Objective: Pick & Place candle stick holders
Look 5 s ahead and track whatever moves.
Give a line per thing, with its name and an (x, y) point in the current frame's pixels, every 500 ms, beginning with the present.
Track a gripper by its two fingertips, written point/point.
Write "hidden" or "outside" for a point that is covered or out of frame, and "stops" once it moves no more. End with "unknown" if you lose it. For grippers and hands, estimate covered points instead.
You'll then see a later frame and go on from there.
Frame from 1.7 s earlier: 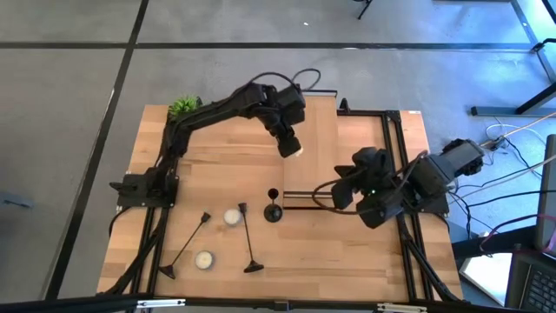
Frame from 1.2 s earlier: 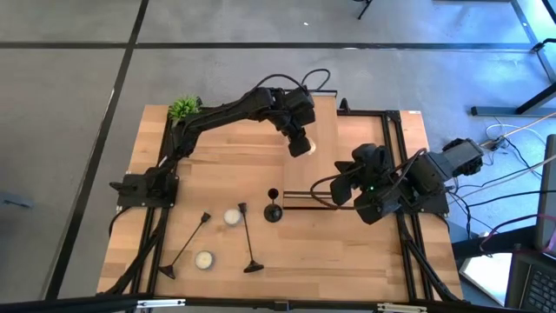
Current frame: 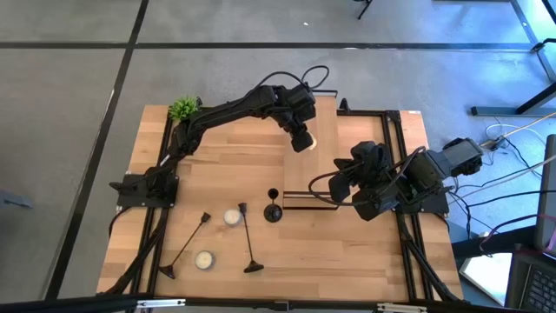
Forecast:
robot's left gripper: (305, 134)/(305, 134) (304, 133)/(304, 133) (304, 133)/(305, 135) (304, 128)/(305, 129) (294, 148)/(294, 148) (297, 144)/(297, 144) (302, 146)/(302, 146) (291, 144)/(291, 144) (275, 134)/(275, 134) (265, 150)/(265, 150) (260, 190)/(260, 190)
robot's right gripper: (335, 160)/(335, 160) (335, 160)/(335, 160) (335, 160)/(335, 160) (336, 160)/(336, 160) (336, 163)/(336, 163) (336, 165)/(336, 165) (336, 164)/(336, 164) (336, 163)/(336, 163) (329, 172)/(329, 172) (329, 173)/(329, 173) (336, 168)/(336, 168)

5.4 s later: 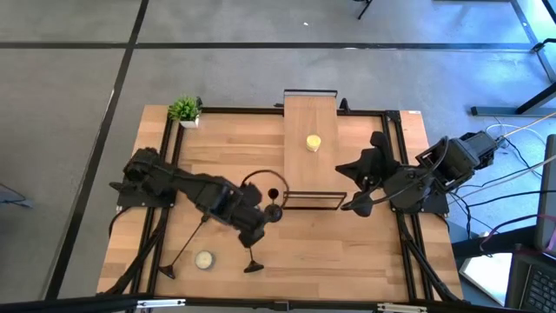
robot's left gripper: (244, 216)/(244, 216) (216, 215)/(216, 215) (211, 213)/(211, 213) (211, 199)/(211, 199) (224, 198)/(224, 198) (223, 212)/(224, 213) (229, 209)/(234, 220) (229, 214)/(234, 230) (231, 220)/(236, 236) (228, 223)/(235, 237) (226, 201)/(233, 216)

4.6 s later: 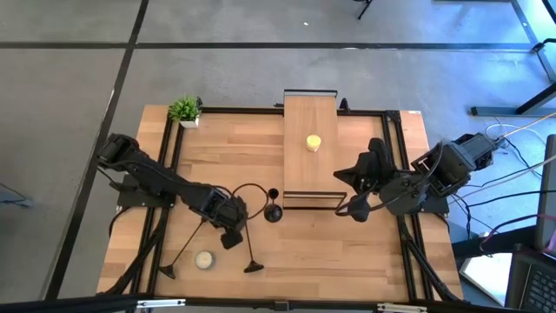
robot's left gripper: (227, 219)/(234, 234) (227, 199)/(234, 215) (228, 195)/(234, 211) (230, 203)/(234, 219) (230, 204)/(237, 220) (230, 209)/(237, 224) (230, 209)/(237, 224) (232, 203)/(239, 218) (224, 204)/(234, 218) (226, 204)/(236, 217) (222, 209)/(232, 222)

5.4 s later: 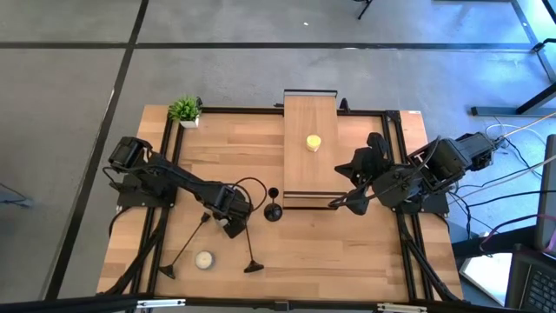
white candle in glass jar: (226, 218) (229, 208) (231, 198) (238, 185) (257, 172) (276, 171) (281, 172) stops
robot's left gripper: (221, 212)/(230, 225) (220, 213)/(229, 224) (220, 206)/(232, 215) (239, 178)/(247, 179) (259, 169)/(265, 170) (283, 165)/(289, 167) (284, 169)/(291, 172) stops
robot's right gripper: (336, 169)/(336, 169) (336, 169)/(336, 169) (336, 169)/(336, 169) (334, 172)/(334, 172) (327, 190)/(328, 180) (305, 195)/(311, 173) (299, 185)/(306, 162) (291, 192)/(296, 169) (282, 184)/(290, 161) (278, 182)/(286, 160) (279, 181)/(286, 161)

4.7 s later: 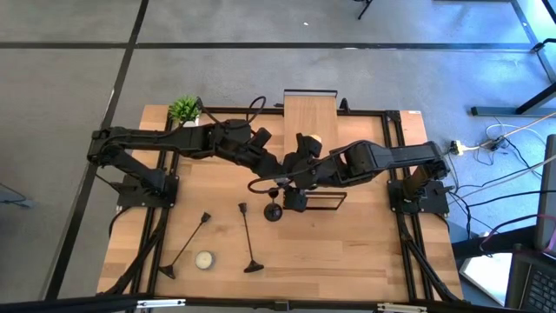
white candle in glass jar: (281, 174) (281, 174) (283, 173) (286, 171) (294, 166) (309, 160) (317, 172) (302, 186) (279, 186) (265, 178) (258, 158)
robot's left gripper: (286, 171)/(292, 175) (286, 171)/(292, 176) (284, 171)/(290, 176) (283, 163)/(288, 167) (270, 142)/(274, 147) (269, 143)/(274, 150) (269, 146)/(274, 152) (270, 149)/(275, 157) (264, 150)/(268, 158) (240, 127)/(243, 135) (239, 129)/(244, 137)
robot's right gripper: (278, 183)/(285, 160) (279, 181)/(286, 161) (284, 182)/(291, 163) (285, 182)/(292, 163) (291, 166)/(302, 148) (306, 163)/(317, 144) (310, 187)/(320, 167) (301, 196)/(311, 176) (277, 192)/(285, 171) (259, 195)/(264, 174) (253, 172)/(260, 155)

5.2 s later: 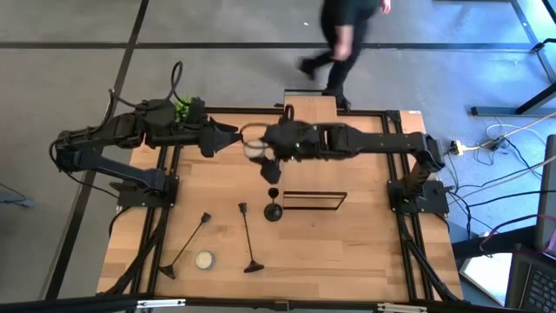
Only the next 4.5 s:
white candle in glass jar: (255, 150) (265, 113) (282, 80) (294, 82) (295, 94) (298, 97) (297, 103) (297, 106) stops
robot's left gripper: (239, 129)/(244, 136) (238, 125)/(244, 131) (234, 117)/(242, 121) (231, 112)/(240, 113) (239, 116)/(249, 117) (247, 120)/(258, 120) (247, 124)/(258, 125) (247, 127)/(258, 128) (246, 128)/(257, 130) (245, 131)/(256, 132)
robot's right gripper: (251, 157)/(258, 140) (259, 116)/(267, 102) (277, 86)/(283, 74) (290, 89)/(294, 79) (292, 99)/(294, 89) (296, 101)/(300, 91) (293, 107)/(298, 96) (294, 109)/(300, 98) (294, 113)/(300, 102) (296, 113)/(304, 102)

